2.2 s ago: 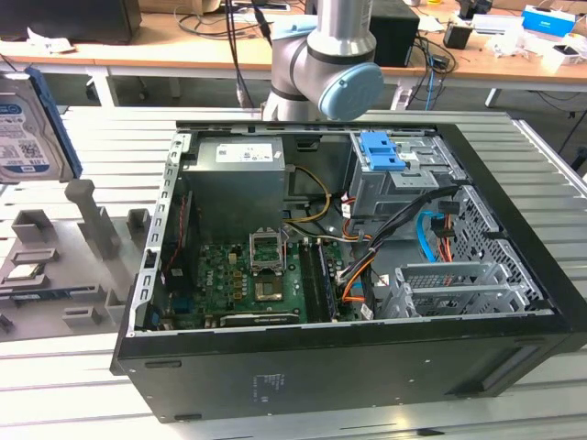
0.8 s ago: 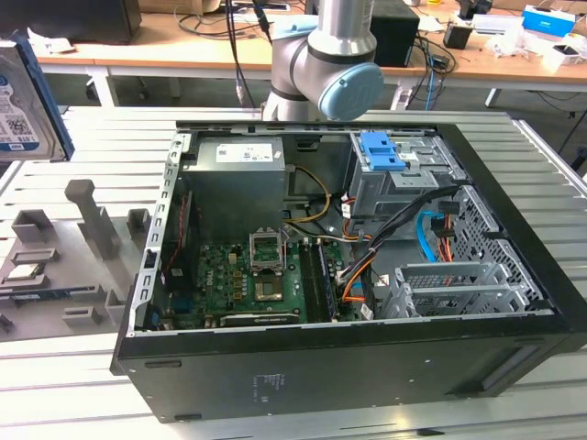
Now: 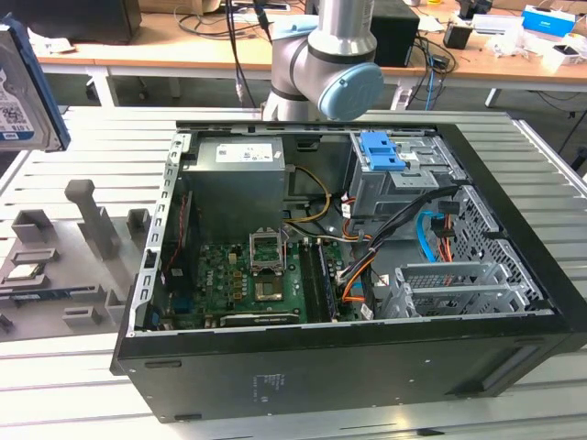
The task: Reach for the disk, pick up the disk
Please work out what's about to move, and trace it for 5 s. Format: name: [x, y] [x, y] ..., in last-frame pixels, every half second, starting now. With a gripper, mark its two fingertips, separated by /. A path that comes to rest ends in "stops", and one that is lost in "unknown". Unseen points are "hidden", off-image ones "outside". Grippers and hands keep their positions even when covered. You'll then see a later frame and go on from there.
hard disk in blue caddy: [2, 84] [1, 77] [1, 70] [1, 63] [0, 56] [0, 49] [0, 43] [0, 36] [0, 35] [5, 35] [18, 34]

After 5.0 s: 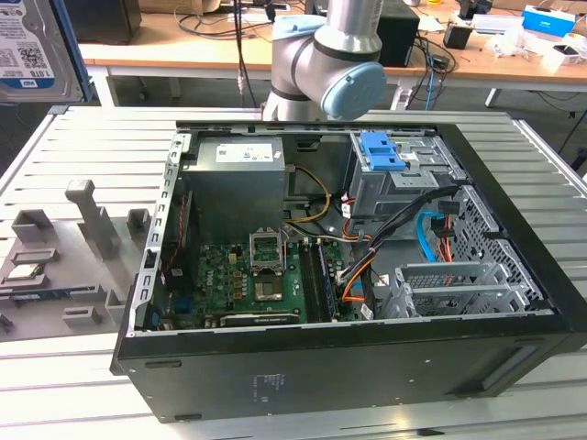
hard disk in blue caddy: [18, 34] [39, 34] [59, 34] [79, 34] [92, 34] [115, 34] [130, 34] [147, 34] [164, 34] [182, 34] [208, 34]
black two-finger gripper: outside outside [14, 8]/[23, 2] [35, 8]/[43, 2] [50, 9]/[57, 2] [77, 10]/[83, 2] [94, 10]/[100, 3] [114, 10]/[119, 3] [134, 11]/[139, 4] [155, 12]/[160, 4] [183, 13]/[186, 4]

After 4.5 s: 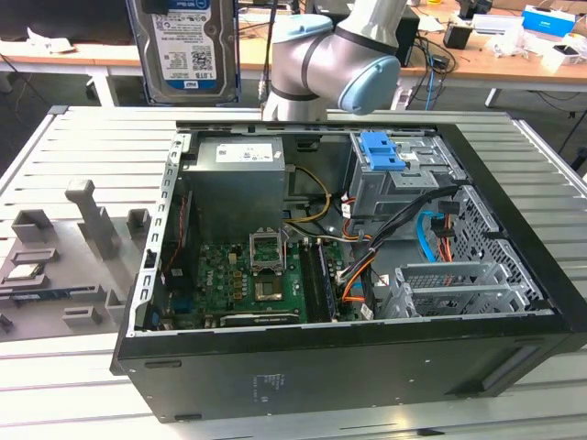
hard disk in blue caddy: [182, 34] [208, 34] [236, 34] [266, 34] [285, 34] [303, 34] [321, 34] [328, 34] [333, 35] [336, 40] [339, 46]
black two-finger gripper: [155, 12]/[160, 4] [183, 13]/[186, 4] [212, 13]/[214, 5] [243, 14]/[244, 5] [263, 14]/[264, 6] [283, 15]/[283, 7] [302, 16]/[302, 7] [309, 16]/[309, 8] [314, 18]/[313, 9] [317, 23]/[316, 14] [319, 29]/[318, 19]

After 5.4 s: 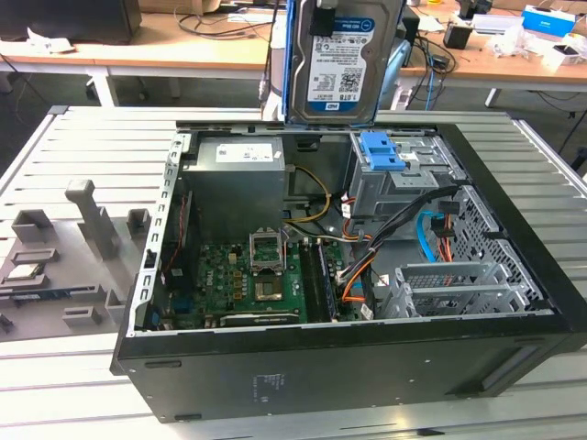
hard disk in blue caddy: [342, 50] [345, 55] [347, 59] [350, 65] [353, 71] [355, 77] [358, 82] [360, 88] [363, 94] [365, 101] [368, 108]
black two-finger gripper: [321, 34]/[319, 24] [323, 38]/[321, 28] [324, 42]/[323, 32] [327, 49]/[325, 39] [329, 56]/[327, 45] [331, 62]/[329, 51] [333, 68]/[331, 57] [335, 74]/[333, 62] [337, 80]/[335, 68] [340, 88]/[338, 75] [343, 95]/[340, 82]

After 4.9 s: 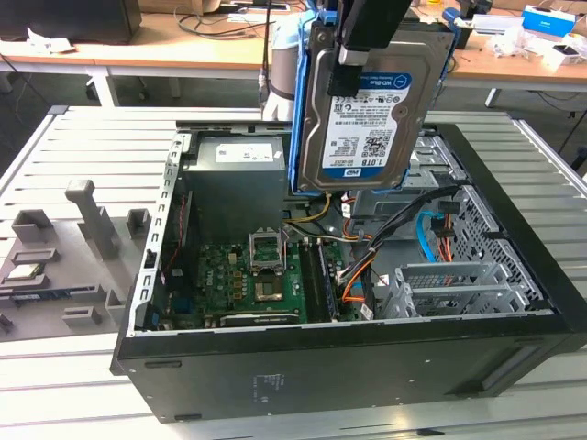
hard disk in blue caddy: [367, 106] [371, 114] [375, 124] [380, 135] [391, 142] [403, 149] [414, 155] [422, 158] [429, 159] [431, 163] [432, 165]
black two-finger gripper: [342, 93]/[339, 81] [345, 102]/[343, 89] [349, 112]/[346, 98] [353, 123]/[349, 108] [365, 131]/[361, 116] [378, 139]/[373, 123] [390, 147]/[385, 131] [399, 149]/[393, 133] [406, 150]/[400, 134] [408, 155]/[401, 138] [409, 159]/[403, 142]

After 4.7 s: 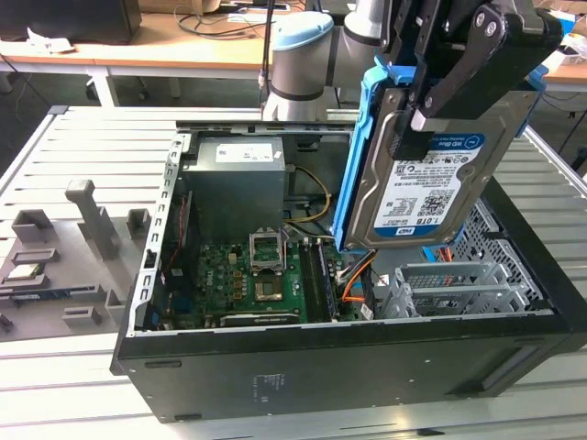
hard disk in blue caddy: [432, 164] [433, 166] [433, 169] [435, 175] [436, 185] [440, 191] [443, 195] [447, 197] [451, 200] [454, 203] [457, 206]
black two-finger gripper: [408, 157]/[402, 140] [410, 160]/[403, 143] [410, 162]/[404, 146] [412, 168]/[406, 152] [415, 179]/[409, 163] [418, 187]/[412, 170] [423, 190]/[416, 174] [427, 193]/[420, 176] [432, 196]/[425, 179] [435, 199]/[428, 182] [438, 202]/[431, 186]

